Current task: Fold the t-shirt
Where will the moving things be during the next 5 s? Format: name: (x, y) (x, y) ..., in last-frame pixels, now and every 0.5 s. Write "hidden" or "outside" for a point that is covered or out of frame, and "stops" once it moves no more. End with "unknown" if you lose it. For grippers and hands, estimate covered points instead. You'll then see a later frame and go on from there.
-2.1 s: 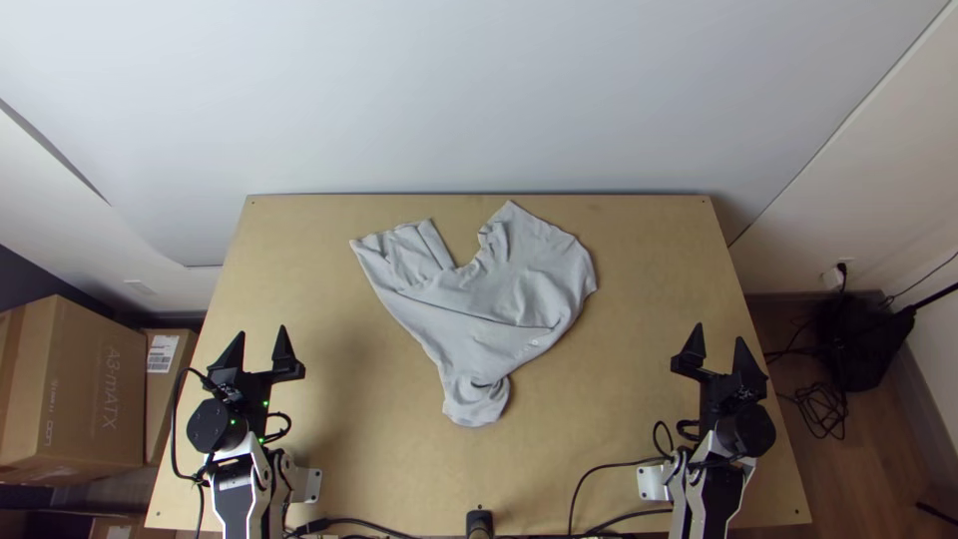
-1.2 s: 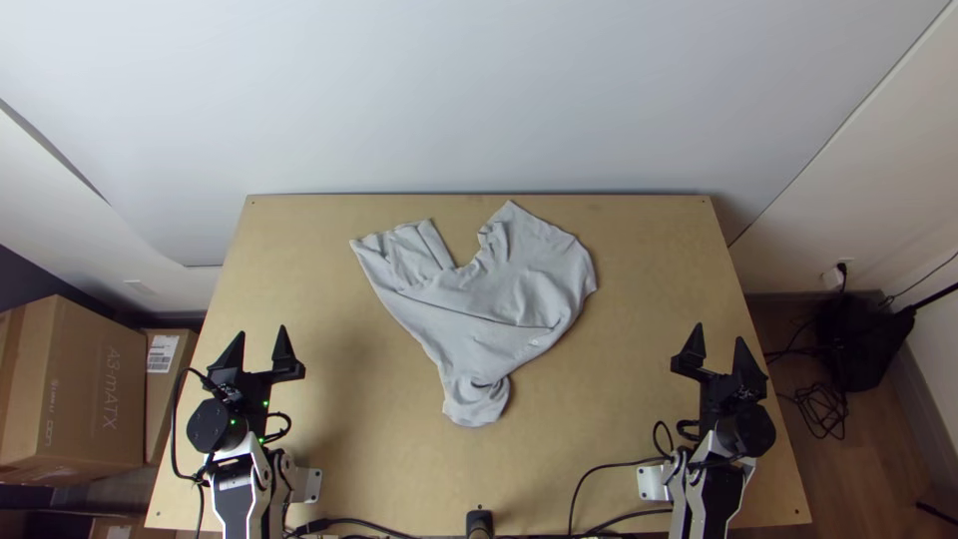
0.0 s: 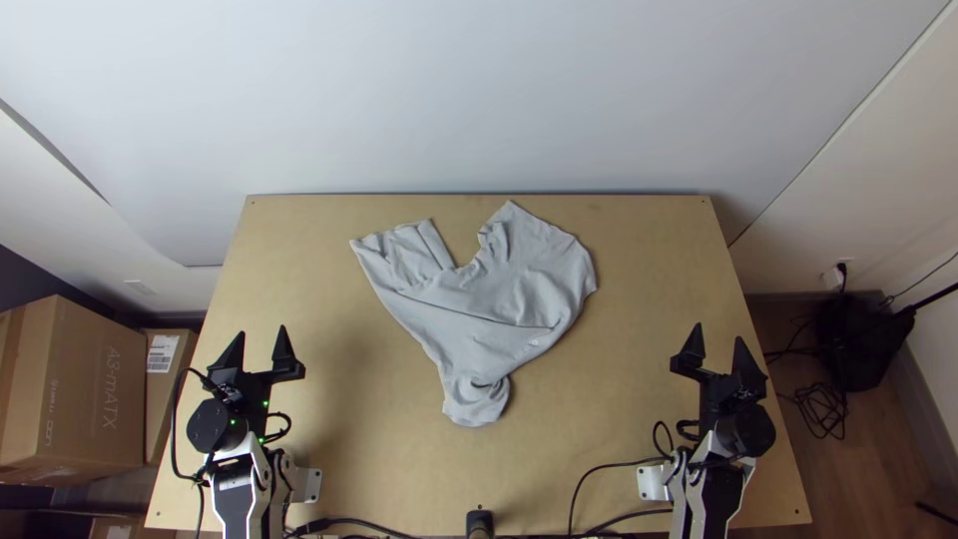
robot's left gripper: (267, 336) (267, 336) (268, 336) (276, 336) (292, 286) (368, 253) (393, 253) (388, 243) (392, 237) stops
robot's right gripper: (718, 337) (702, 333) (699, 335) (711, 323) (713, 306) (723, 311) (750, 307) (750, 309) stops

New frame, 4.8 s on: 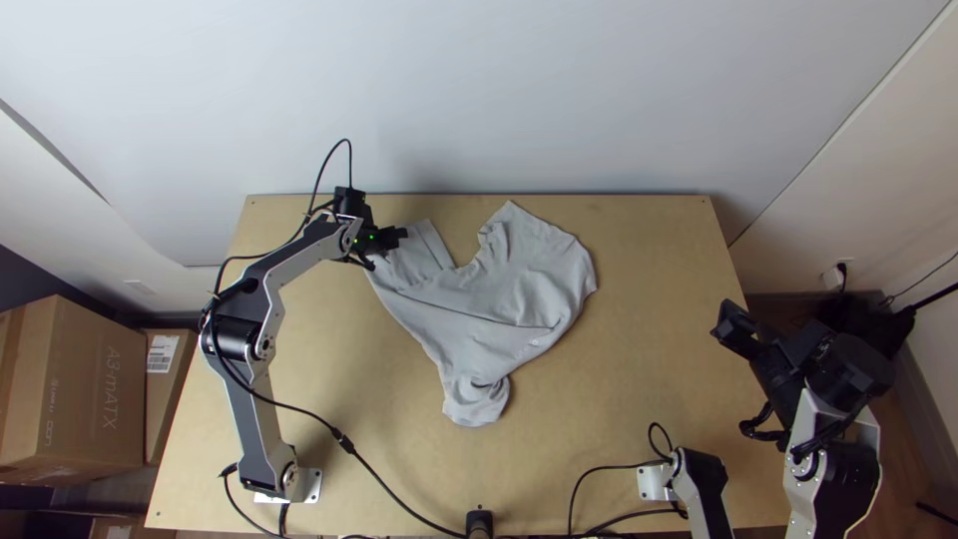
light grey t-shirt: (484, 301) (484, 301) (484, 299) (484, 299) (484, 299) (483, 299) (481, 298) (479, 292) (475, 266) (460, 208) (445, 200)
robot's left gripper: (392, 241) (396, 243) (364, 221) (354, 222) (353, 241) (349, 243) (338, 242) (315, 238) (259, 214) (164, 118) outside
robot's right gripper: (747, 315) (741, 314) (685, 279) (647, 238) (609, 227) (583, 221) (569, 231) (565, 235) (644, 176) (724, 98) (867, 92)

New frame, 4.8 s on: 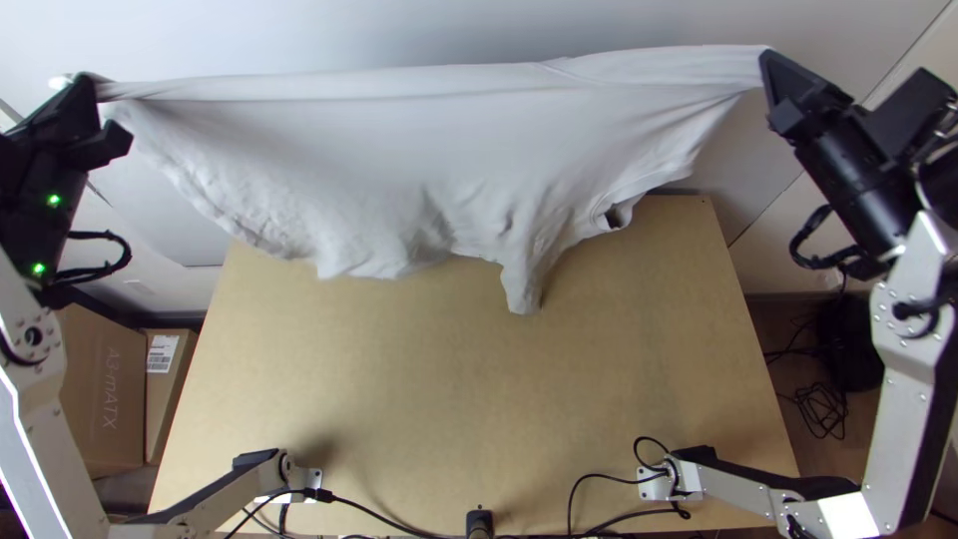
light grey t-shirt: (442, 162) (450, 257) (459, 352) (468, 402) (471, 375) (465, 342) (461, 322) stops
robot's left gripper: (66, 86) outside (135, 305) (288, 288) (322, 257) (333, 216) (337, 193) (335, 197) (311, 179) (272, 211) (284, 298)
robot's right gripper: (787, 53) outside (800, 255) (640, 252) (607, 237) (597, 213) (593, 192) (596, 193) (611, 217) (648, 320) (623, 389)

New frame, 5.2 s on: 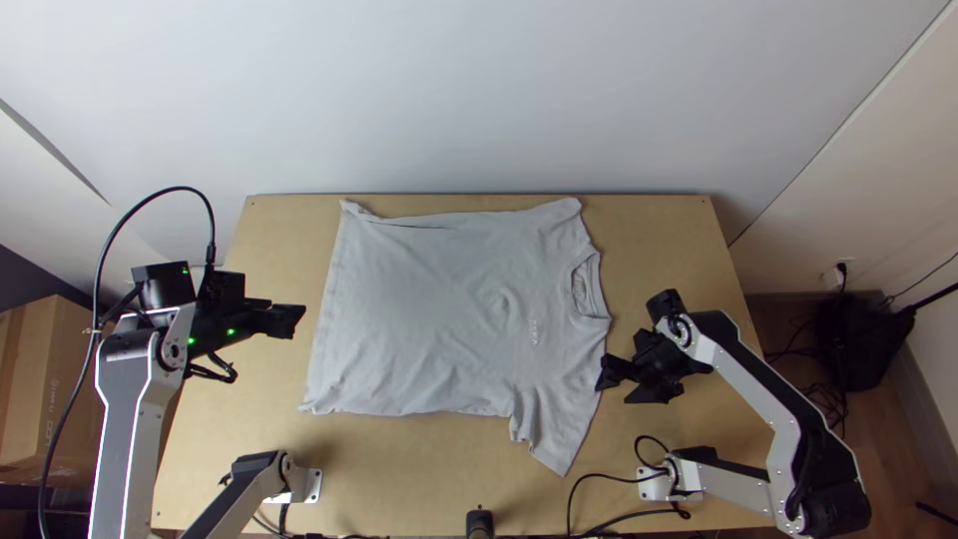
light grey t-shirt: (461, 317) (461, 317) (461, 317) (461, 317) (461, 317) (464, 316) (469, 310) (472, 307) (472, 307) (464, 273) (446, 198)
robot's left gripper: (284, 309) (280, 314) (279, 343) (277, 408) (299, 406) (307, 389) (305, 325) (306, 324) (305, 329) (282, 294) (225, 165)
robot's right gripper: (614, 391) (598, 406) (589, 403) (591, 399) (593, 398) (609, 378) (613, 340) (611, 385) (583, 392) (599, 311) (632, 142)

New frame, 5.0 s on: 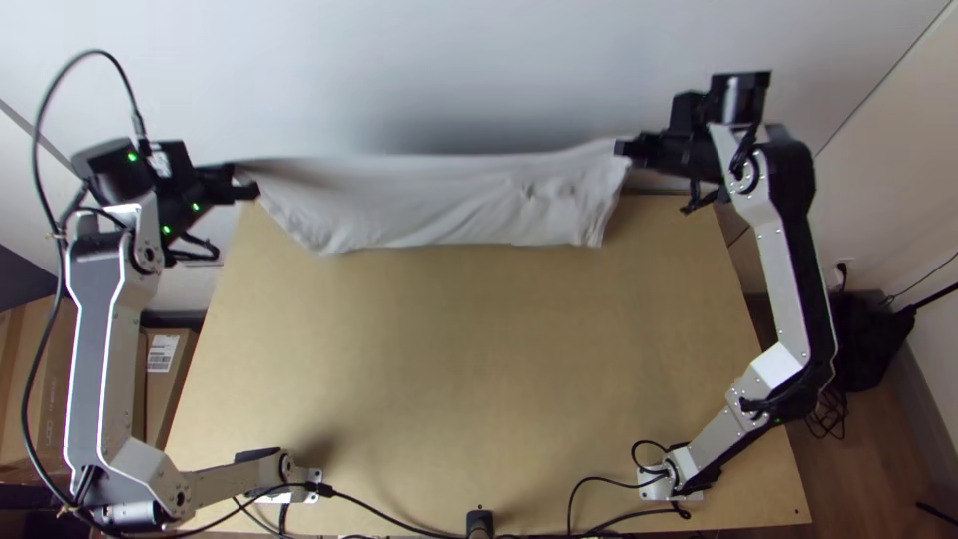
light grey t-shirt: (446, 198) (445, 139) (501, 319) (469, 384) (461, 396) (463, 385) (457, 395) (451, 404) (456, 401) (468, 391) (479, 380)
robot's left gripper: (225, 165) (141, 87) outside (211, 264) (289, 268) (280, 198) (163, 142) outside (164, 281) (293, 281) (318, 253)
robot's right gripper: (632, 142) (711, 66) (926, 226) (666, 254) (606, 269) (619, 189) (715, 162) (915, 272) (738, 248) (612, 254) (589, 236)

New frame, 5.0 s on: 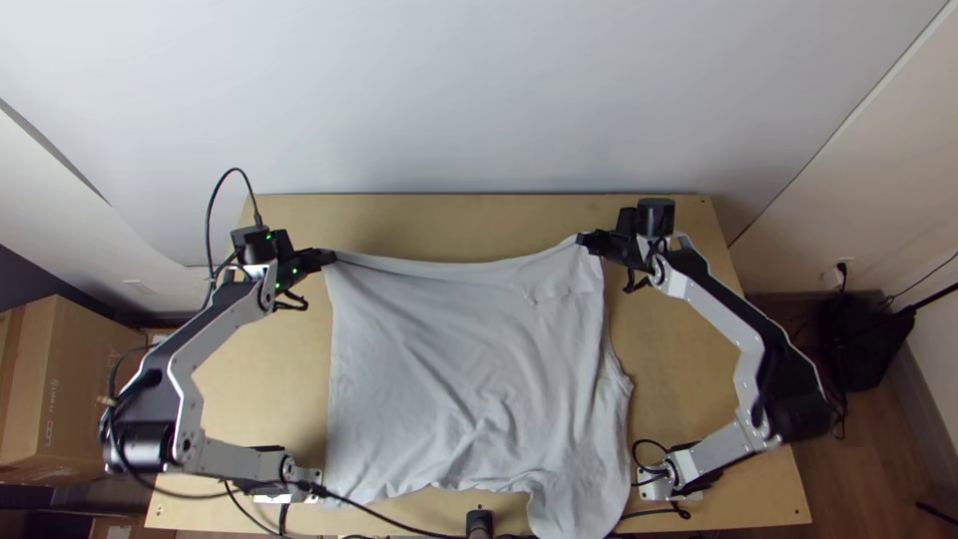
light grey t-shirt: (479, 380) (482, 338) (485, 324) (487, 323) (487, 330) (488, 337) stops
robot's left gripper: (318, 253) (335, 225) (339, 205) (332, 214) (335, 255) (338, 294) (307, 287) (287, 292) (285, 307) (319, 390) (320, 424)
robot's right gripper: (589, 236) (587, 210) (585, 193) (596, 201) (604, 243) (608, 282) (652, 298) (640, 403) (624, 415) stops

